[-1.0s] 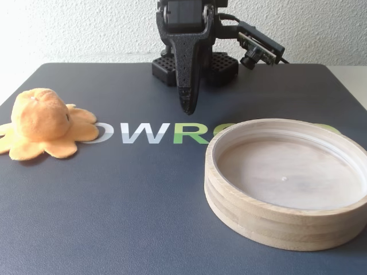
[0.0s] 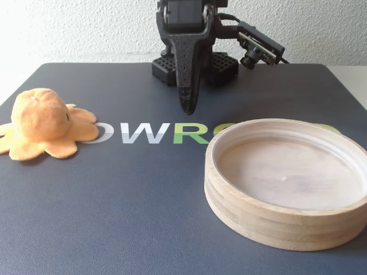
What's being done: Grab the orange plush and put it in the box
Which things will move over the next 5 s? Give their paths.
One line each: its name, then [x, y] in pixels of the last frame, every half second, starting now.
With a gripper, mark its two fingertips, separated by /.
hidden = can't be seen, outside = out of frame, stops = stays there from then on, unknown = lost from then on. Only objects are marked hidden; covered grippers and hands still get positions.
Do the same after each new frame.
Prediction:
orange octopus plush: [46, 124] [46, 124] [46, 124] [46, 124] [46, 124] [46, 124] [48, 125] [48, 125] [56, 114] [161, 74] [286, 63]
black robot gripper: [189, 114]/[191, 111] [189, 114]/[191, 111] [188, 86]/[192, 84] [155, 63]/[165, 62] [94, 91]/[105, 85] [41, 95]/[93, 87] [16, 109]/[91, 101] [8, 111]/[73, 107] [39, 114]/[82, 107] [143, 75]/[178, 67] [263, 38]/[302, 34]

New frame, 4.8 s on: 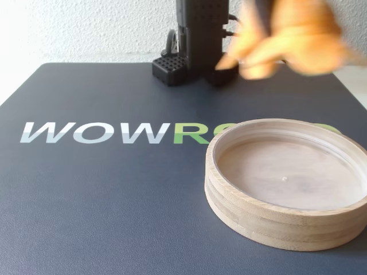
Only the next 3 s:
orange octopus plush: [290, 37] [280, 101] [271, 164] stops
black robot gripper: [268, 37]/[299, 32] [255, 41]/[305, 37] [241, 45]/[311, 42] [190, 47]/[251, 44] [139, 49]/[191, 46] [200, 66]/[201, 64] [200, 69]/[201, 66]

